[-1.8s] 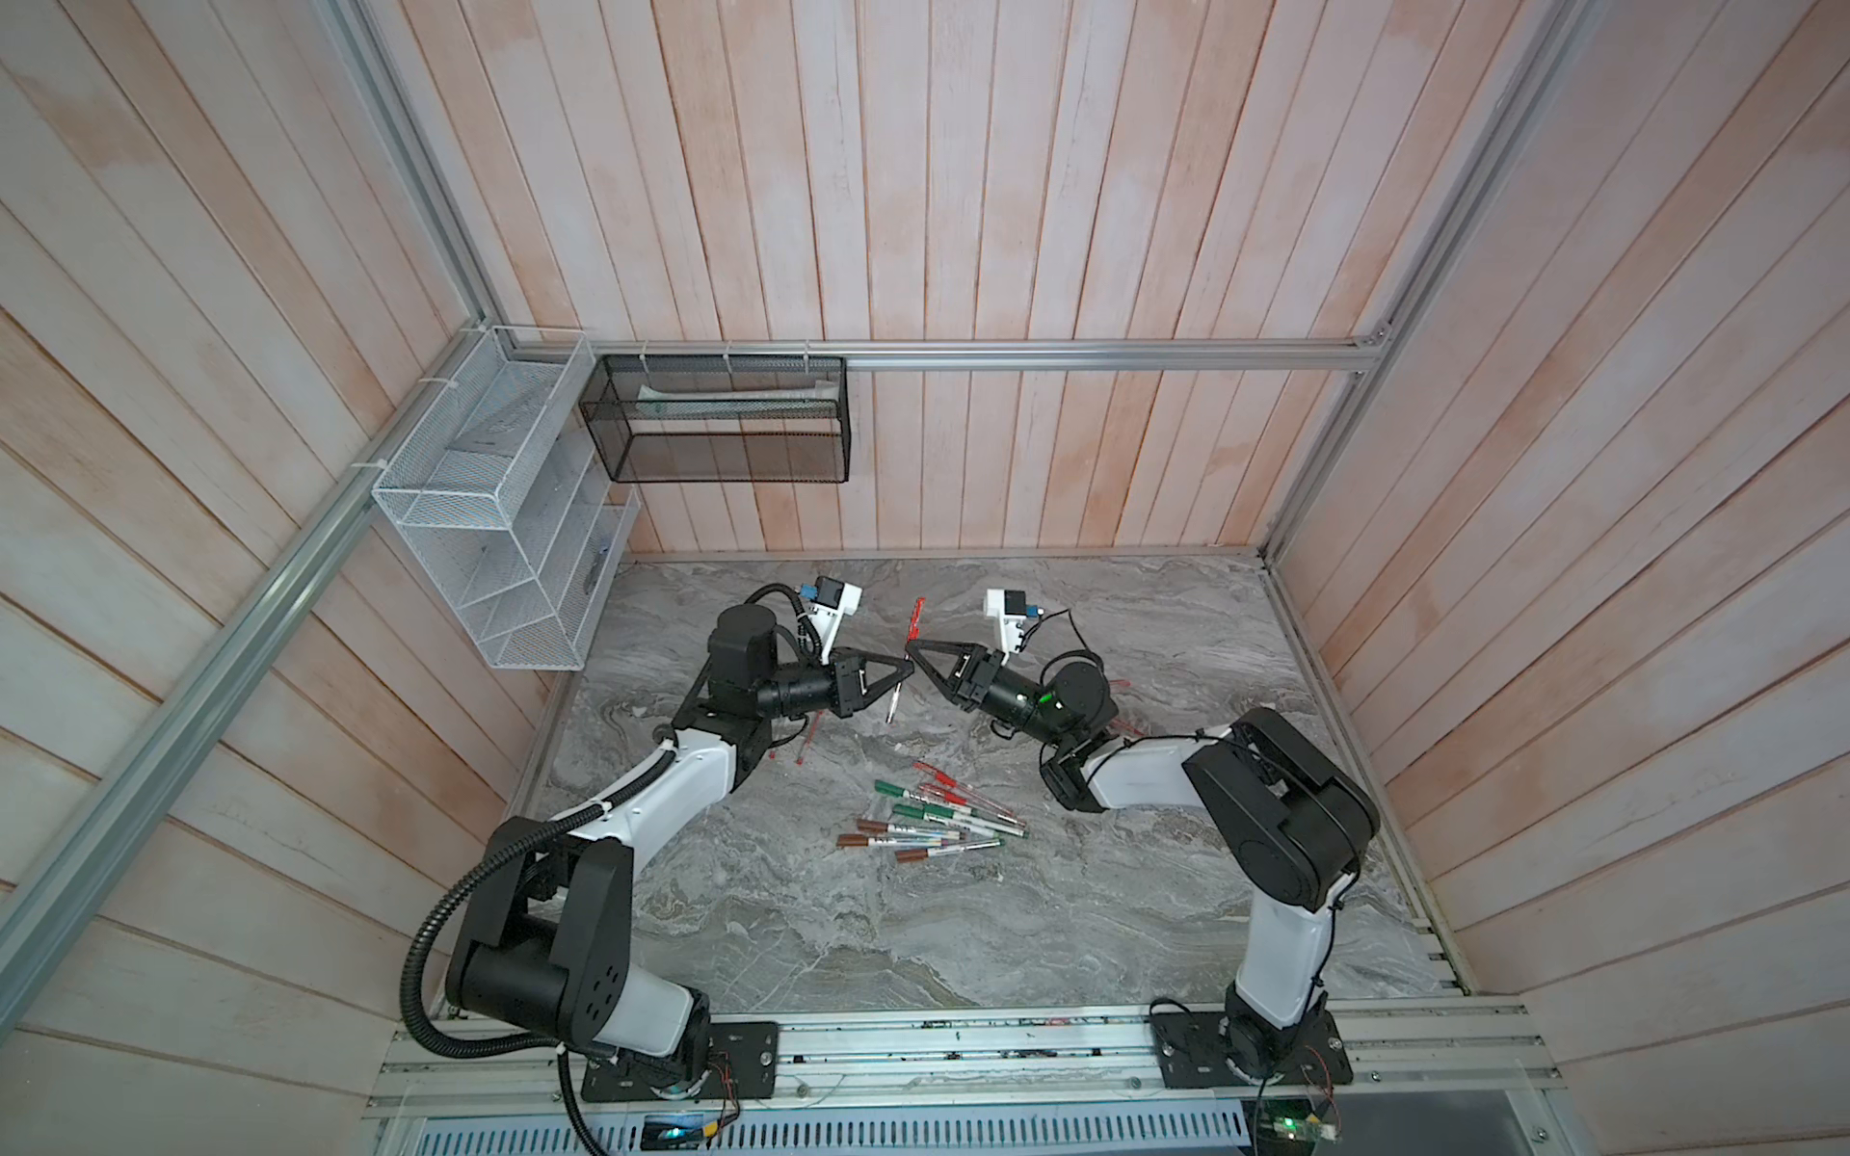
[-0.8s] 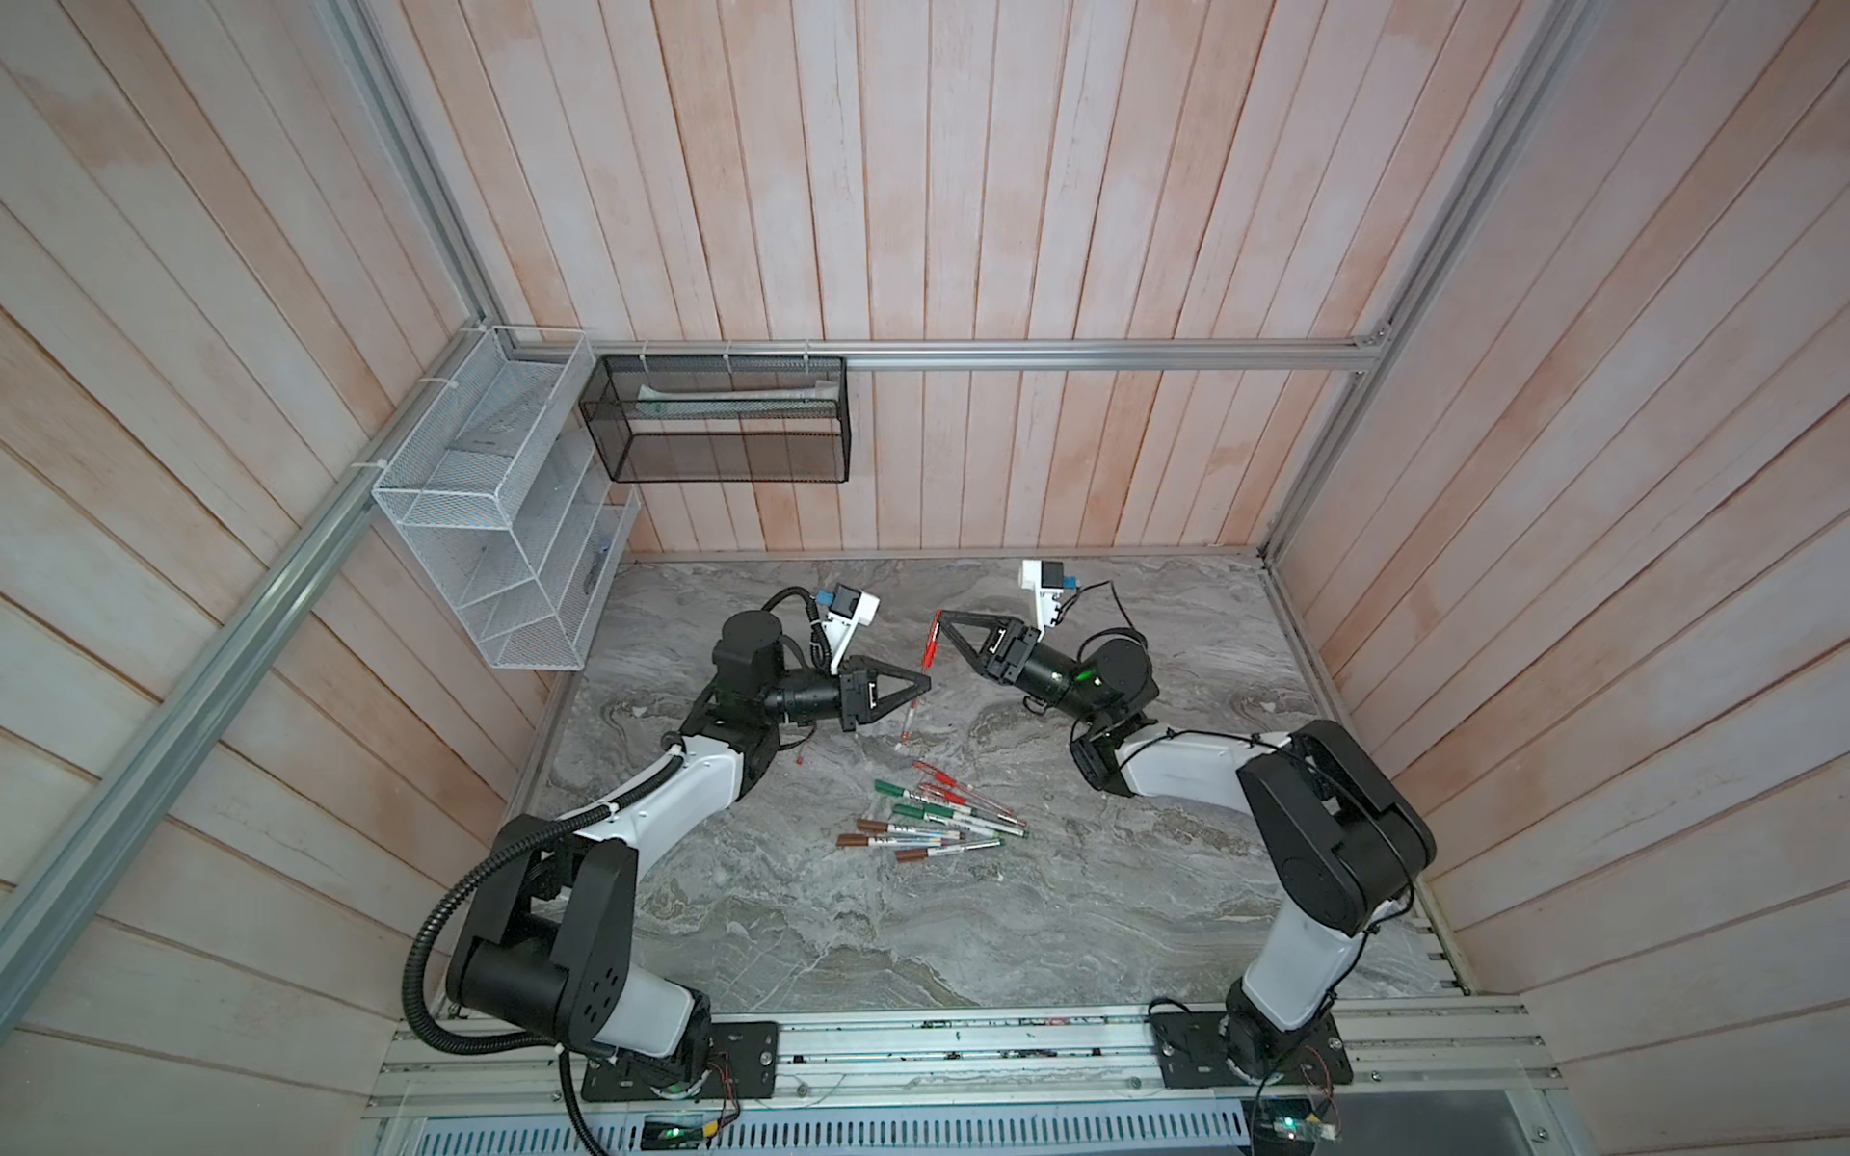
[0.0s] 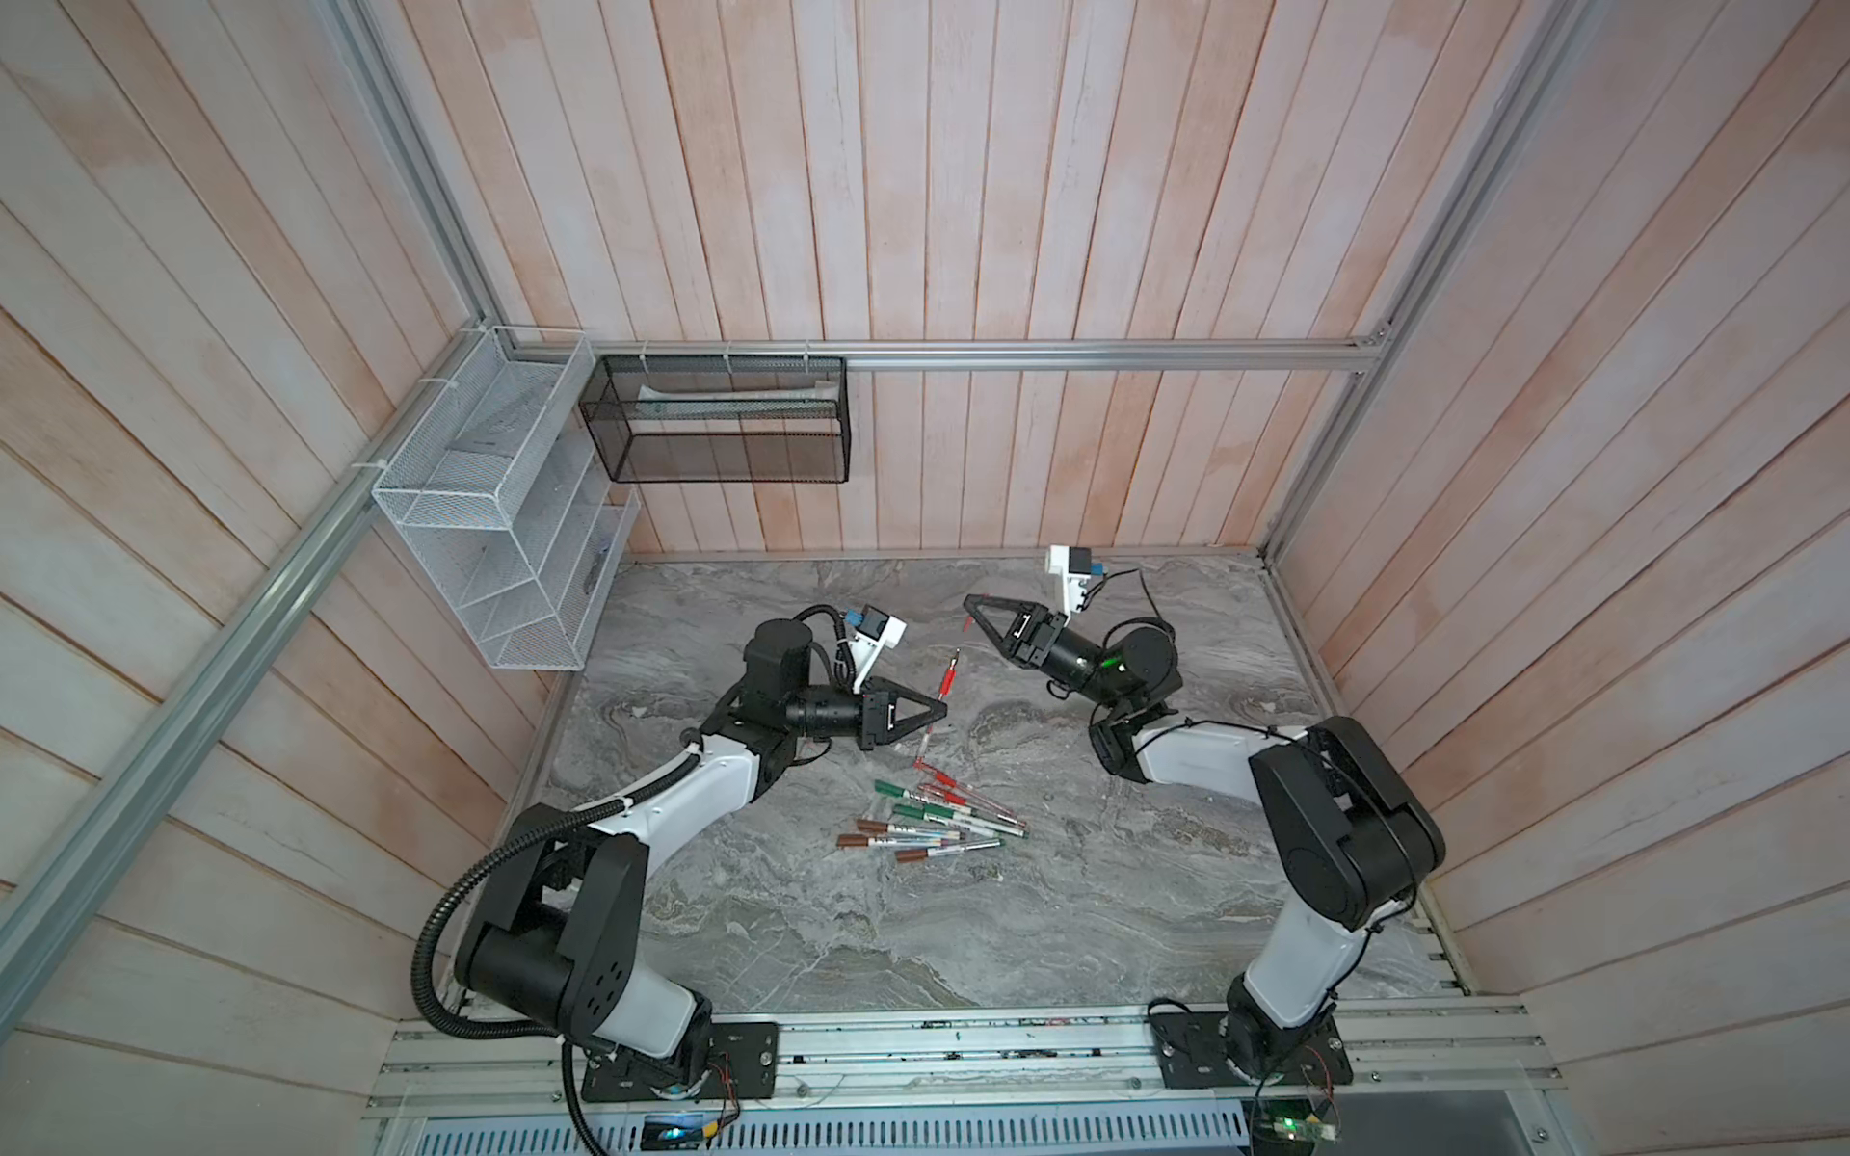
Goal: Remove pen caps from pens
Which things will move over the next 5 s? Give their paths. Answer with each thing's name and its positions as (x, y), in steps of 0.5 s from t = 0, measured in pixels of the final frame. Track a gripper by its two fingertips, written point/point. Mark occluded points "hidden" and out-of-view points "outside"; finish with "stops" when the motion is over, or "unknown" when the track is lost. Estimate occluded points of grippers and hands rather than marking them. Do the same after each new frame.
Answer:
red gel pen: (939, 708) (896, 699) (860, 701) (846, 712) (839, 719) stops
translucent red pen cap: (966, 607) (1043, 614) (1097, 649) (1116, 702) (1123, 729) (1118, 740) stops
robot's left gripper: (944, 709)/(945, 711) (912, 690)/(915, 691) (862, 689)/(866, 690) (850, 706)/(854, 707) (840, 718)/(845, 718) (830, 717)/(846, 719) (811, 677)/(845, 685) (743, 656)/(787, 658) (708, 651)/(764, 649) stops
robot's right gripper: (967, 600)/(966, 600) (1068, 582)/(1069, 582) (1102, 643)/(1106, 644) (1128, 689)/(1132, 691) (1131, 708)/(1135, 709) (1114, 736)/(1119, 738) (1112, 734)/(1125, 737) (1067, 722)/(1092, 723) (936, 746)/(964, 733) (938, 778)/(954, 768) (939, 771)/(946, 766)

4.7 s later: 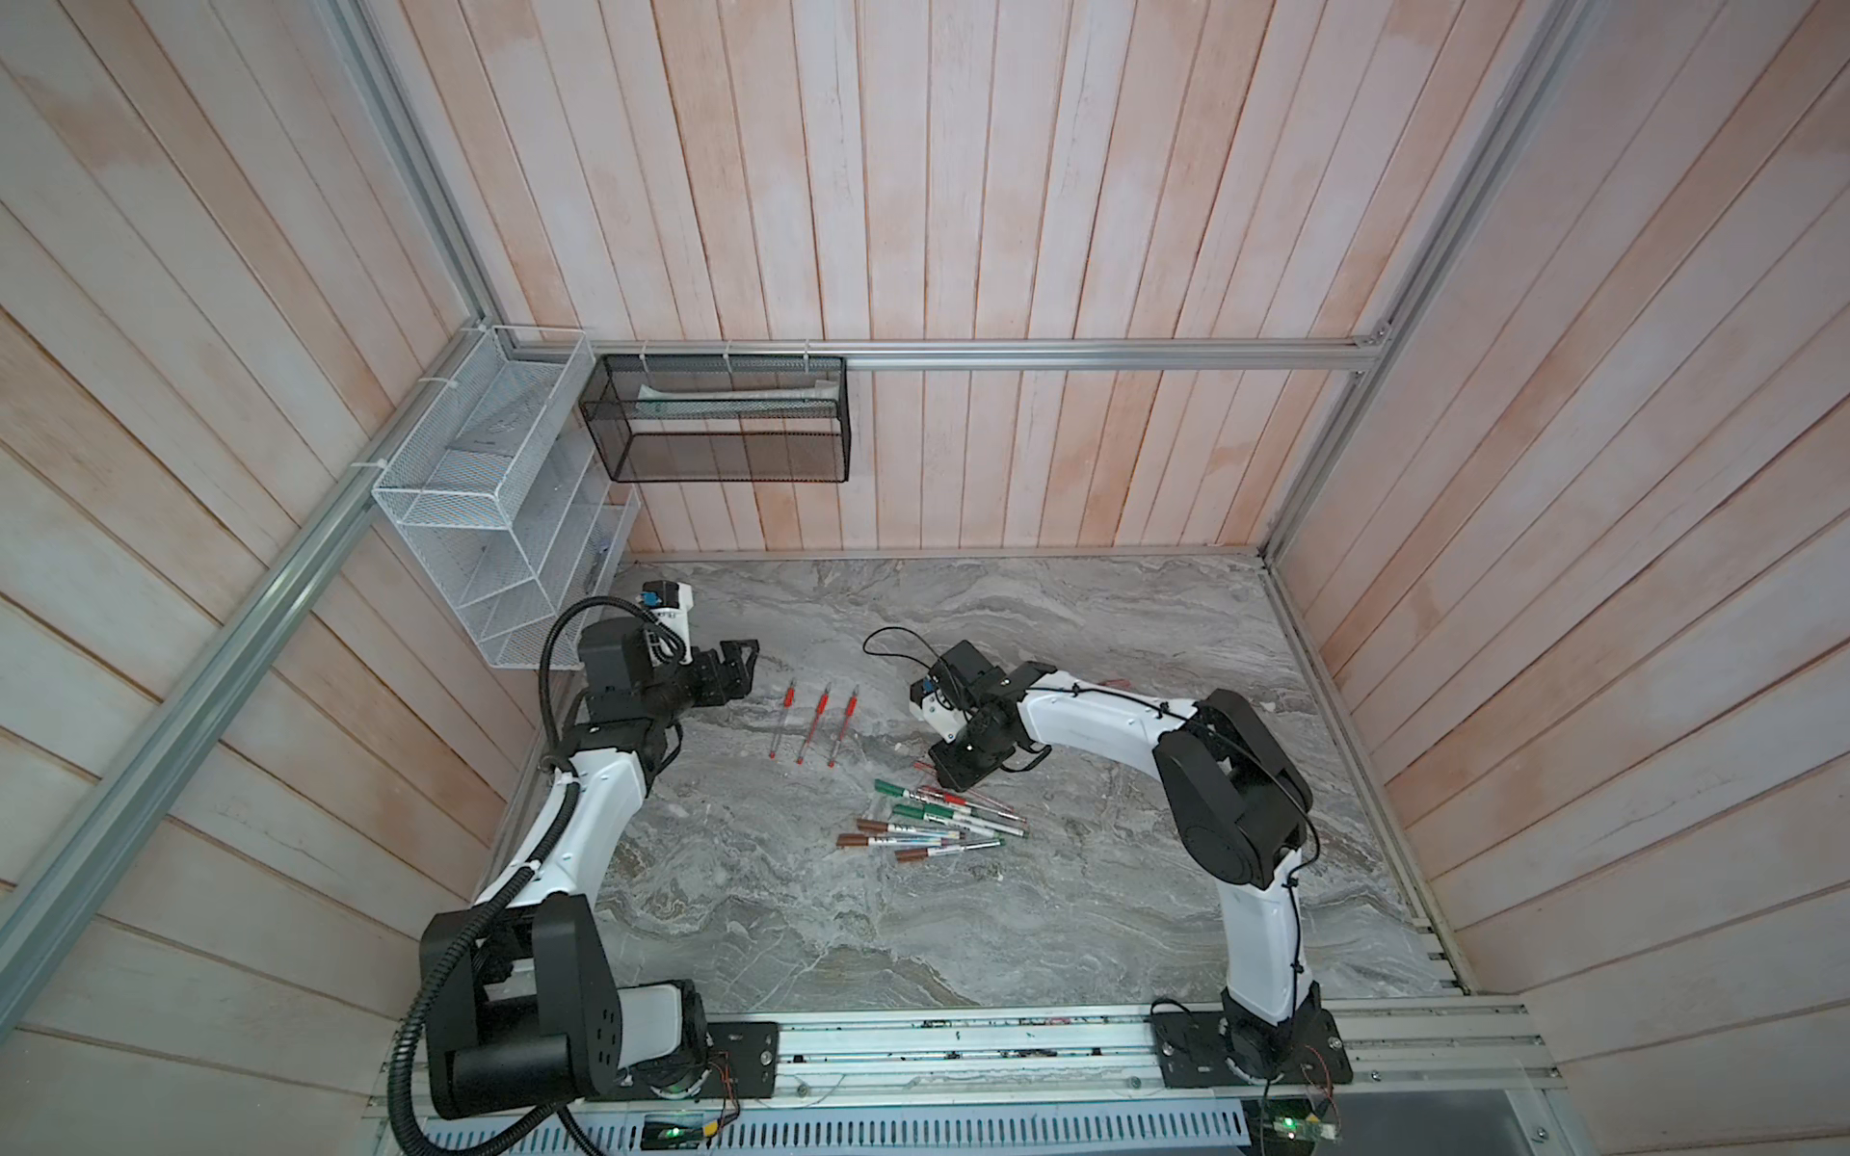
red gel pen: (925, 766) (951, 757) (1000, 696) (957, 665) (911, 673) (899, 676) (892, 681) (891, 688) (892, 695) (893, 702) (911, 728)
translucent red pen cap: (905, 754) hidden hidden (963, 618) (914, 627) (905, 630) (898, 635) (899, 639) (902, 643) (905, 647) (1035, 587)
robot's left gripper: (701, 651)/(756, 646) (699, 651)/(754, 645) (737, 651)/(781, 649) (822, 667)/(843, 677) (868, 693)/(886, 702) (893, 693)/(902, 698) (902, 698)/(904, 699) (896, 705)/(898, 706) (896, 708)/(899, 710) (900, 716)/(903, 718) (916, 740)/(919, 743)
robot's right gripper: (940, 783)/(952, 774) (946, 763)/(951, 760) (976, 665)/(982, 664) (961, 635)/(962, 636) (916, 648)/(915, 649) (906, 651)/(905, 652) (894, 656)/(894, 656) (916, 635)/(921, 639) (885, 633)/(896, 634) (897, 642)/(899, 642) (1039, 566)/(1042, 567)

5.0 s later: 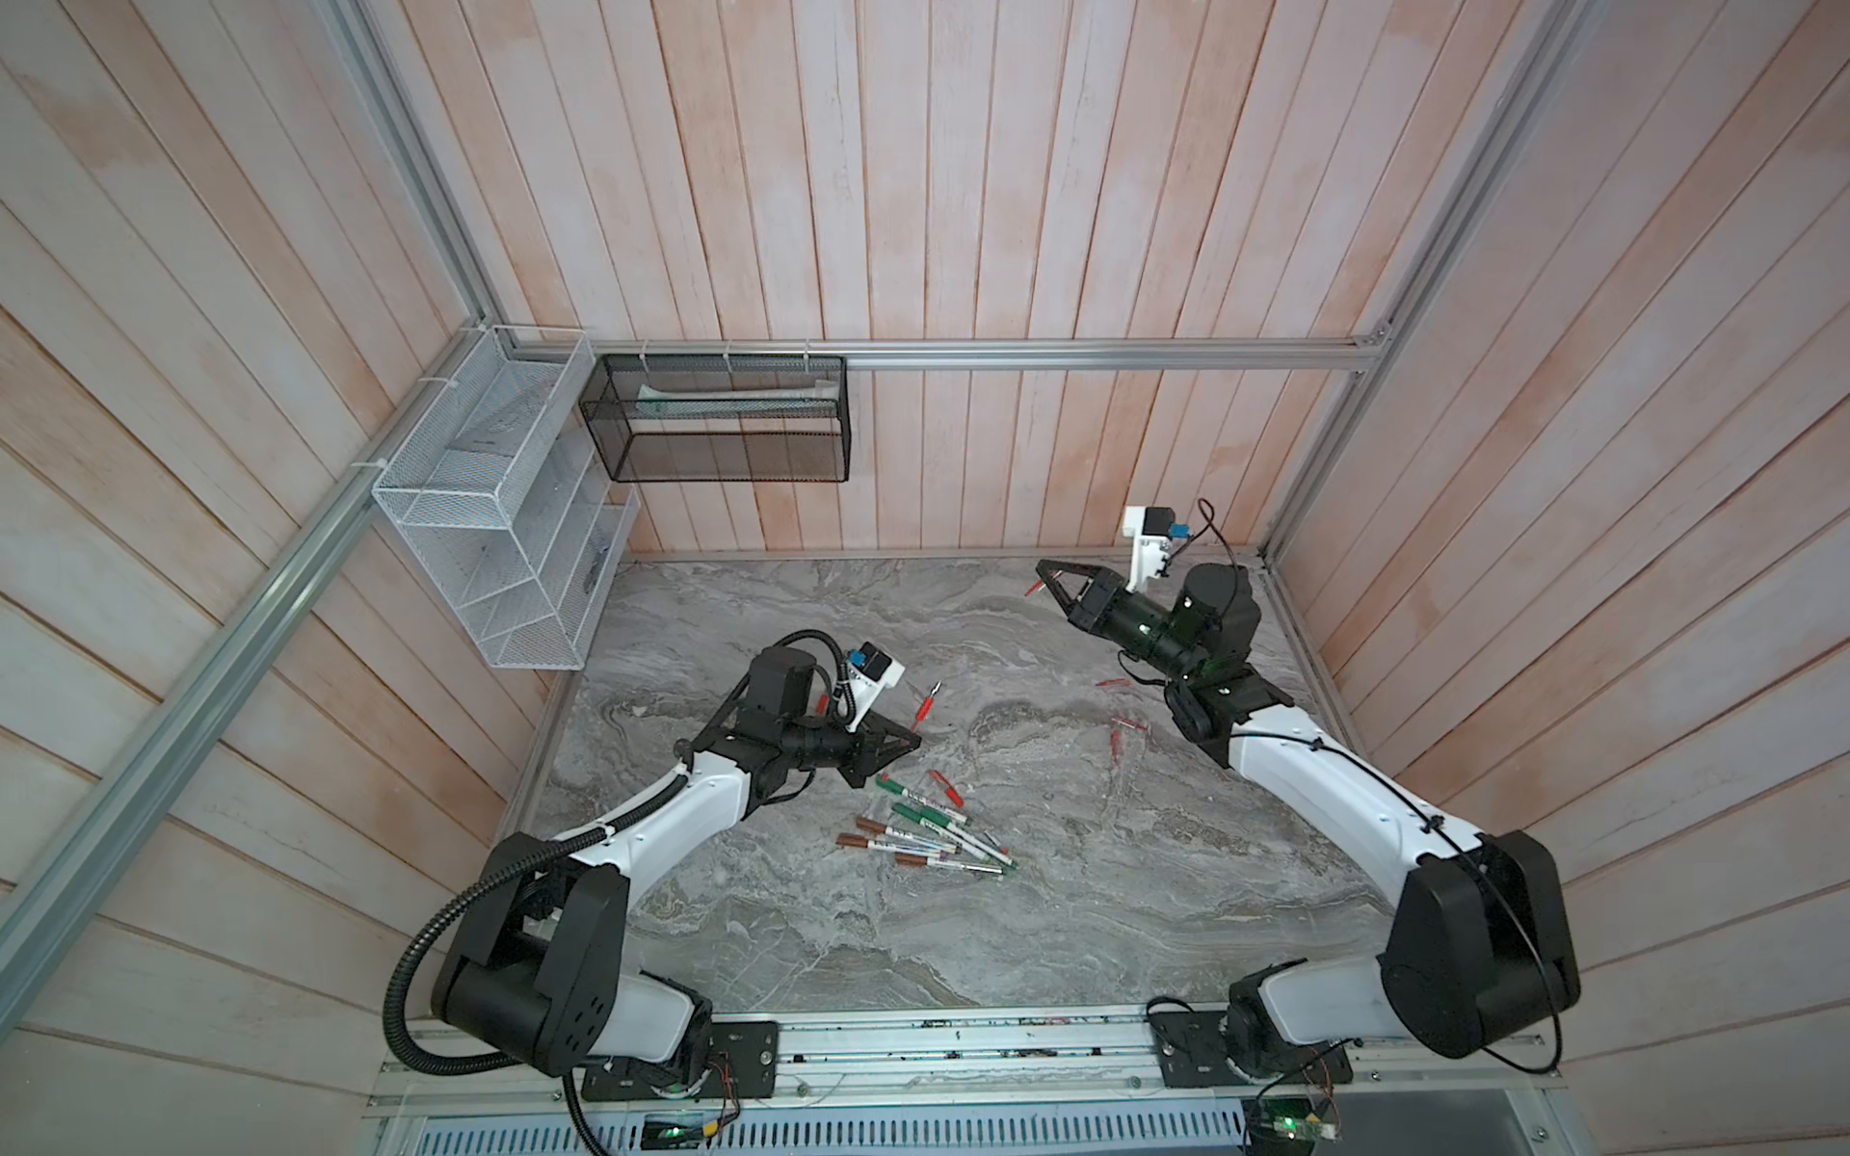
red gel pen: (911, 728) (882, 714) (867, 718) (867, 730) (888, 738) stops
translucent red pen cap: (1035, 587) (1069, 636) (1086, 702) (1090, 743) (1093, 746) hidden hidden hidden hidden (1093, 746) (1093, 746)
red gel pen: (966, 806) (966, 806) (966, 806) (966, 806) (966, 806) (966, 806) (966, 806) (966, 806) (978, 796) (997, 758) (986, 710)
translucent red pen cap: (939, 777) (939, 777) (939, 777) (939, 777) (939, 777) (939, 777) (939, 777) hidden hidden hidden (986, 670)
robot's left gripper: (916, 740)/(919, 743) (888, 722)/(892, 724) (868, 730)/(873, 731) (861, 733)/(866, 734) (854, 728)/(873, 729) (845, 697)/(878, 702) (772, 671)/(821, 672) (740, 663)/(791, 659) (738, 662)/(789, 657) (748, 663)/(796, 659) (828, 687)/(859, 691)
robot's right gripper: (1039, 566)/(1041, 567) (1071, 620)/(1074, 621) (1081, 703)/(1085, 704) (1088, 746)/(1091, 747) (1089, 735)/(1106, 740) (1008, 718)/(1033, 717) (939, 769)/(965, 759) (929, 781)/(945, 772) (947, 770)/(953, 766) (979, 712)/(985, 710) (980, 656)/(984, 657)

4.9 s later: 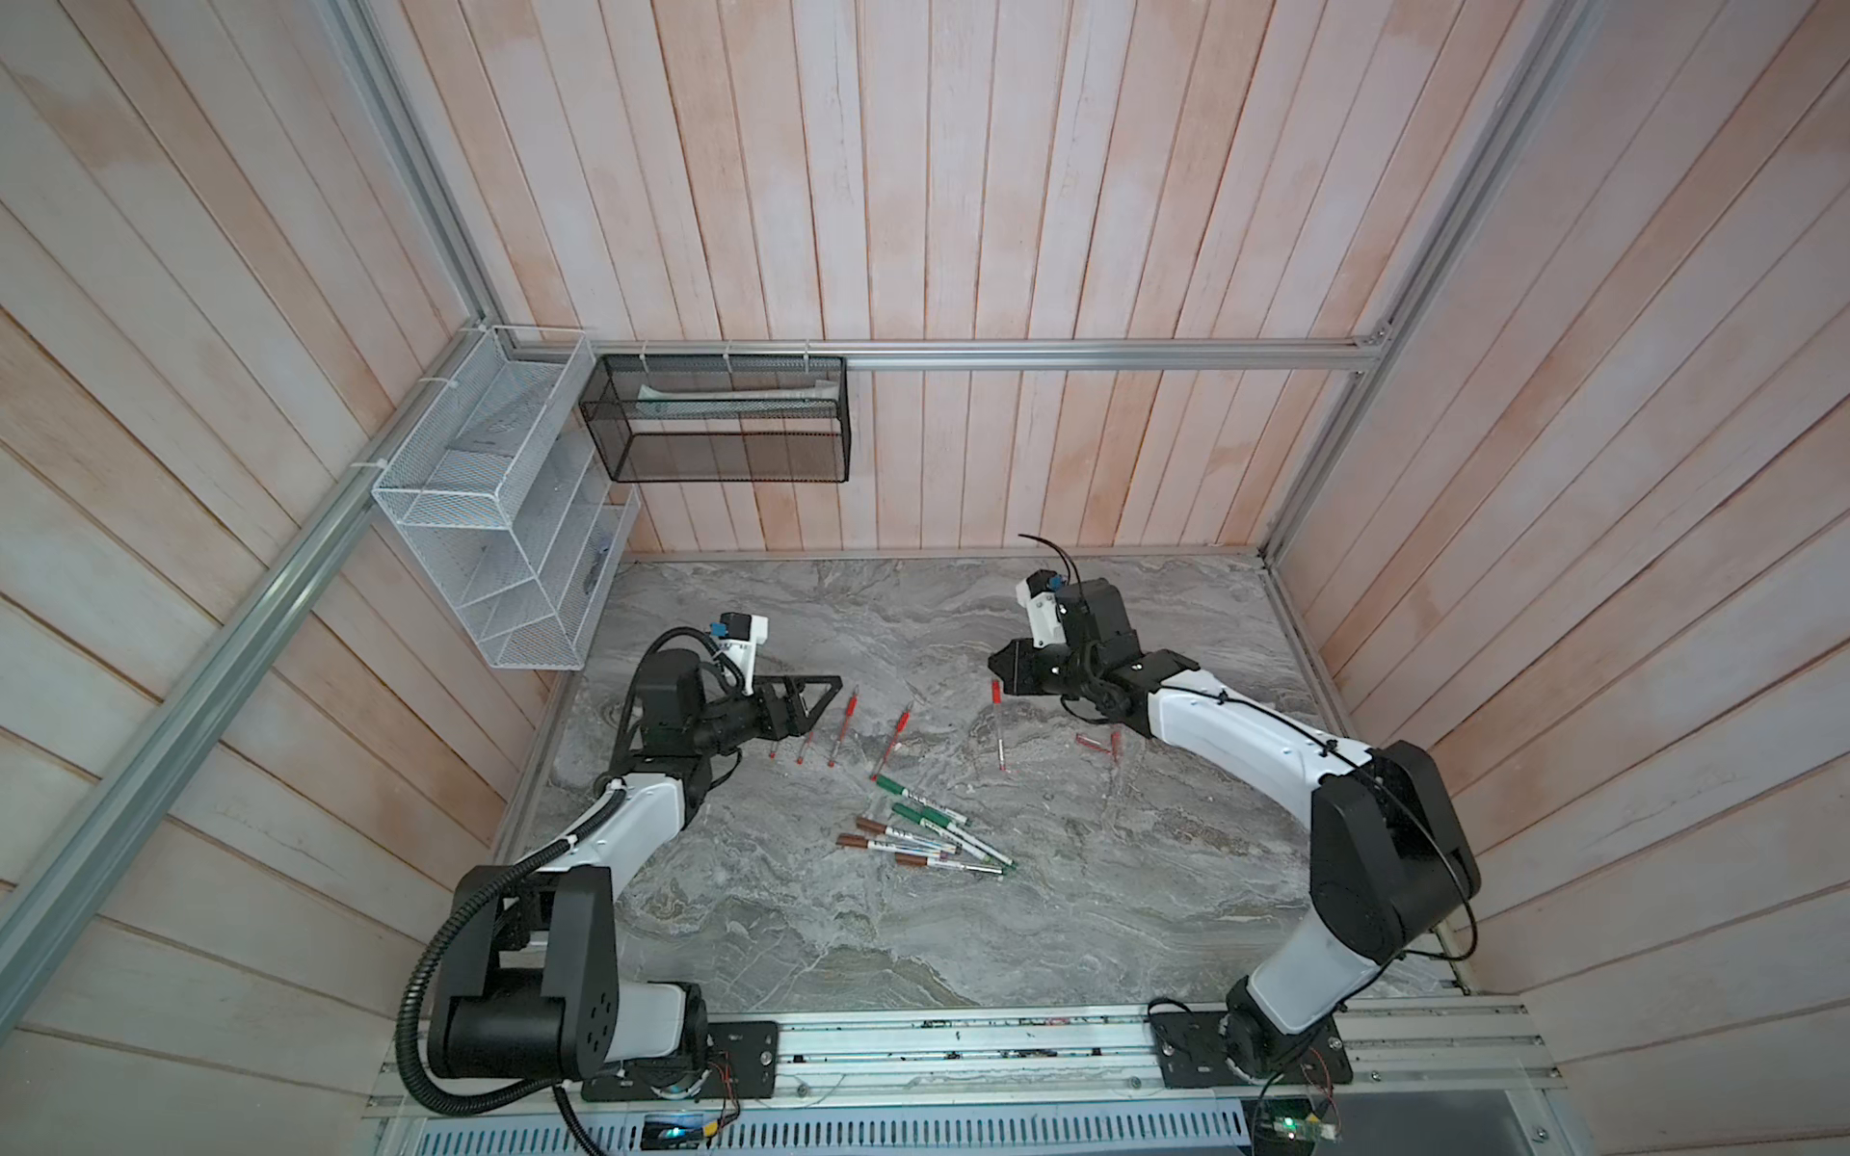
red gel pen: (997, 714) (942, 694) (908, 708) (888, 713) (884, 715) (887, 717) (893, 720) (902, 751) (847, 696) (854, 699) (870, 721)
translucent red pen cap: (994, 676) (951, 647) (914, 662) (897, 664) (893, 665) (896, 665) (905, 668) (1058, 569) (1097, 661) (1137, 735) (1149, 767)
robot's left gripper: (805, 681)/(840, 682) (881, 704)/(902, 713) (898, 712)/(911, 718) (900, 712)/(902, 713) (898, 716)/(901, 717) (901, 718)/(904, 719) (907, 720)/(910, 721) (917, 750)/(920, 752) (845, 681)/(849, 682) (861, 697)/(865, 698) (871, 714)/(875, 714)
robot's right gripper: (990, 662)/(994, 662) (951, 636)/(952, 637) (913, 650)/(914, 651) (893, 654)/(894, 654) (891, 653)/(898, 656) (885, 654)/(890, 656) (901, 654)/(903, 655) (1062, 550)/(1064, 551) (1102, 647)/(1104, 648) (1144, 722)/(1147, 724) (1152, 752)/(1156, 754)

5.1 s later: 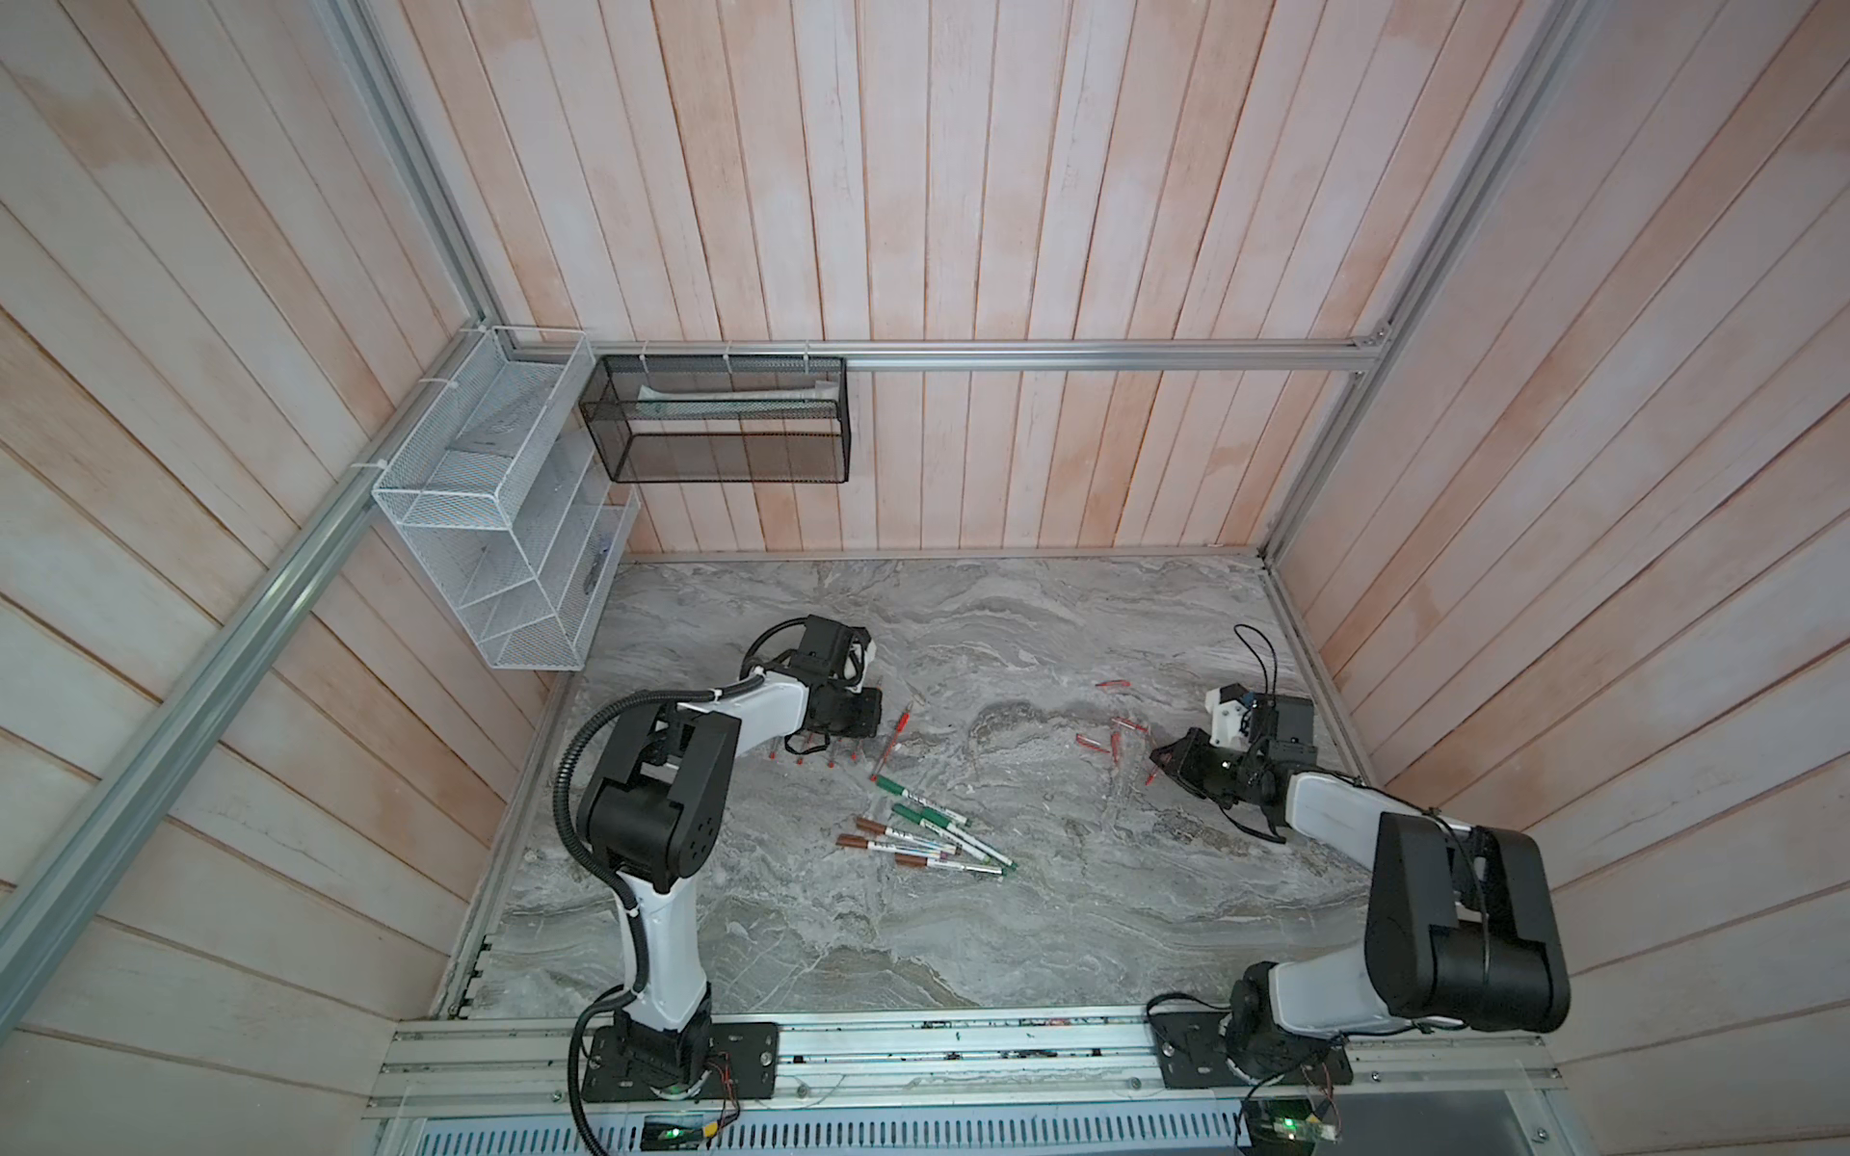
white and green marker: (922, 801) (922, 801) (922, 801) (922, 801) (922, 801) (922, 801) (925, 798) (966, 763) (968, 717) (927, 711) (914, 711)
green marker cap: (890, 783) (890, 783) (890, 783) (890, 783) (890, 783) hidden hidden hidden (966, 676) (935, 670) (921, 667)
robot's left gripper: (872, 719)/(876, 720) (869, 720)/(880, 721) (858, 707)/(885, 710) (783, 664)/(832, 669) (714, 652)/(768, 646) (710, 655)/(765, 647) (709, 656)/(764, 648) (714, 656)/(767, 648) (800, 658)/(841, 661) (892, 702)/(921, 711) (913, 711)/(925, 714)
robot's right gripper: (1154, 756)/(1158, 758) (1155, 759)/(1166, 766) (1099, 722)/(1120, 726) (966, 735)/(993, 727) (888, 763)/(913, 745) (881, 785)/(896, 770) (893, 777)/(898, 772) (933, 732)/(937, 729) (963, 664)/(967, 665) (938, 652)/(940, 654) (920, 657)/(921, 659)

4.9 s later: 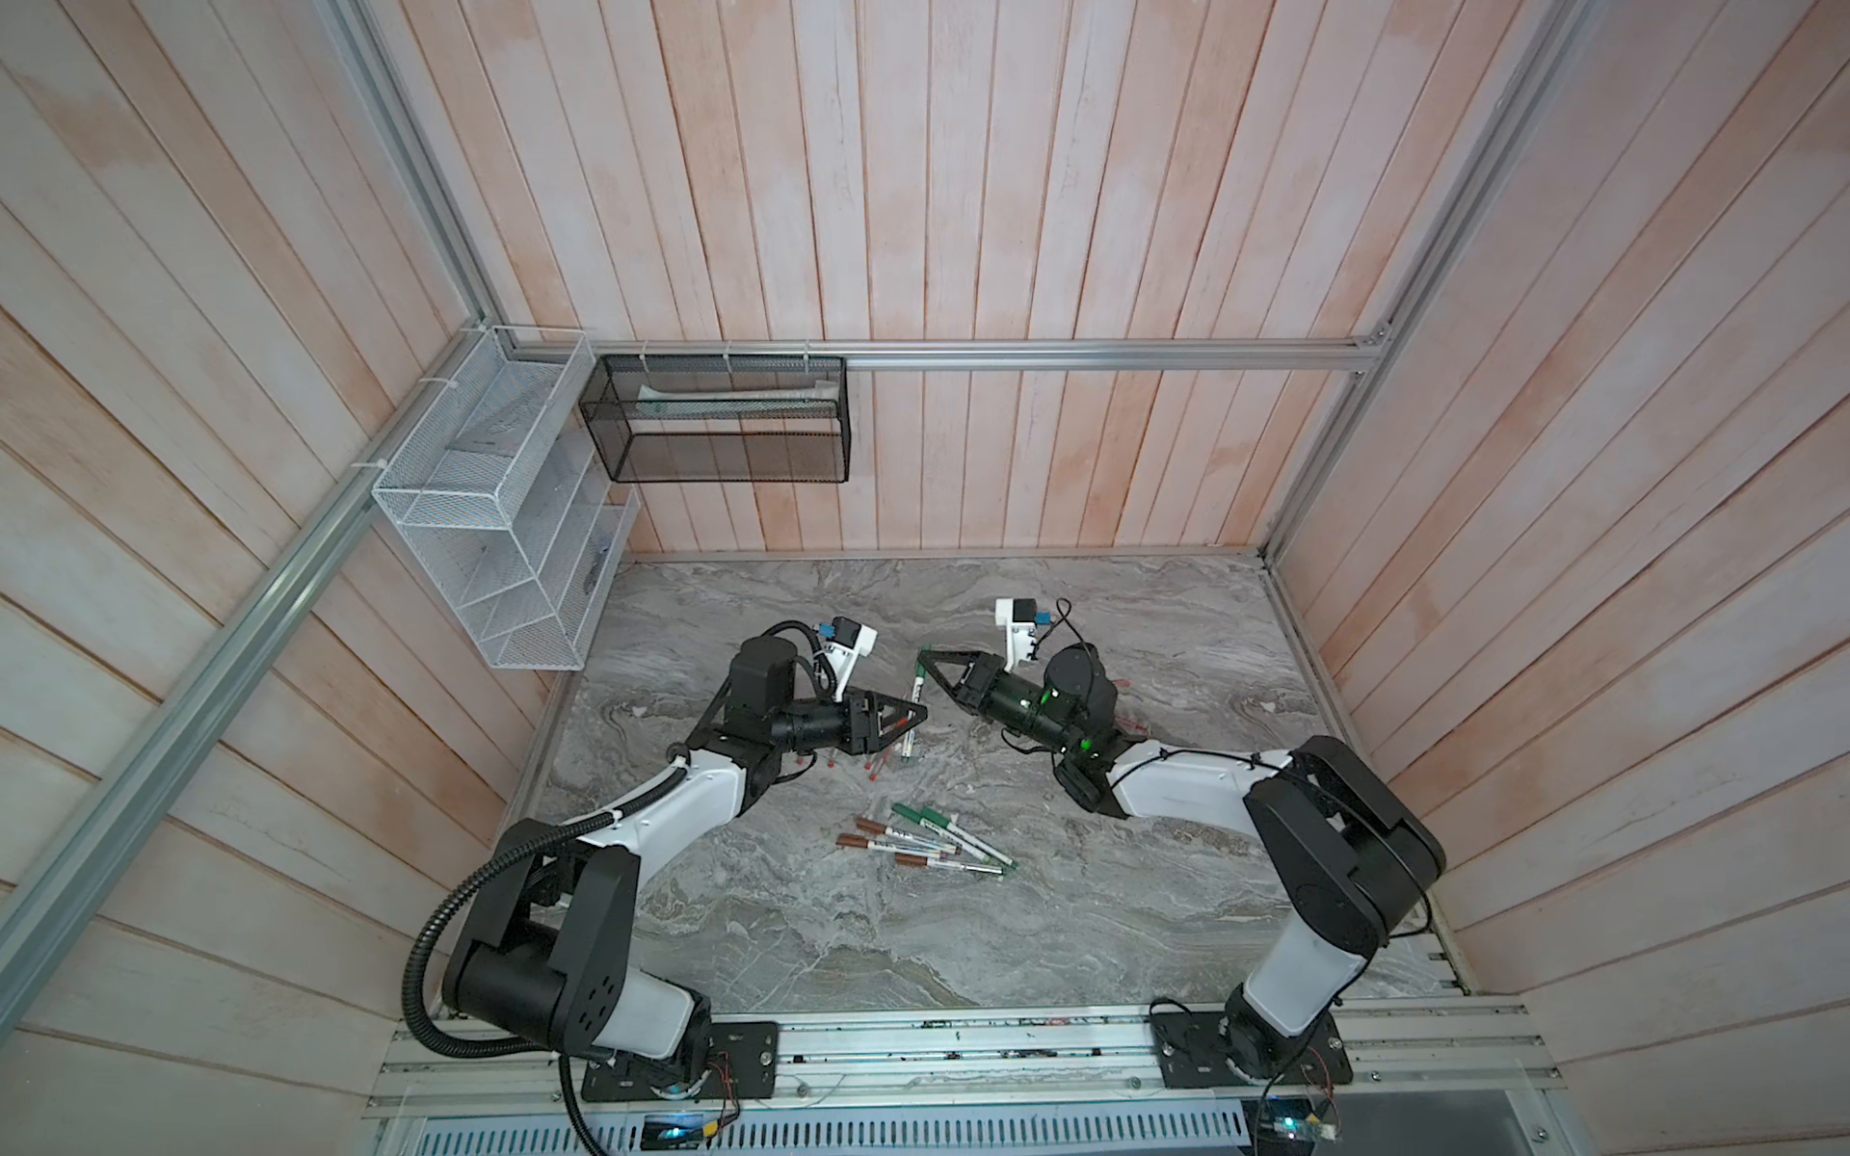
white and green marker: (914, 711) (914, 711) (919, 720) (928, 736) (936, 746) (941, 748) (951, 752) (976, 757) (1026, 762) (1057, 766) (1058, 766)
green marker cap: (919, 668) (925, 666) (966, 643) (1029, 608) (1068, 623) (1072, 713) (1053, 731) (1038, 731) hidden hidden (1044, 722)
robot's left gripper: (909, 709)/(925, 714) (920, 709)/(923, 710) (925, 713)/(928, 714) (943, 748)/(945, 750) (938, 739)/(942, 740) (951, 753)/(955, 753) (929, 757)/(935, 756) (919, 752)/(939, 751) (877, 693)/(909, 692) (775, 658)/(816, 649) (763, 658)/(806, 647)
robot's right gripper: (921, 657)/(923, 658) (923, 651)/(926, 654) (922, 650)/(923, 652) (1033, 571)/(1033, 573) (1080, 609)/(1082, 611) (1073, 701)/(1078, 704) (1044, 724)/(1049, 727) (1036, 719)/(1043, 721) (1040, 698)/(1063, 703) (1005, 727)/(1029, 729) (1037, 765)/(1063, 766)

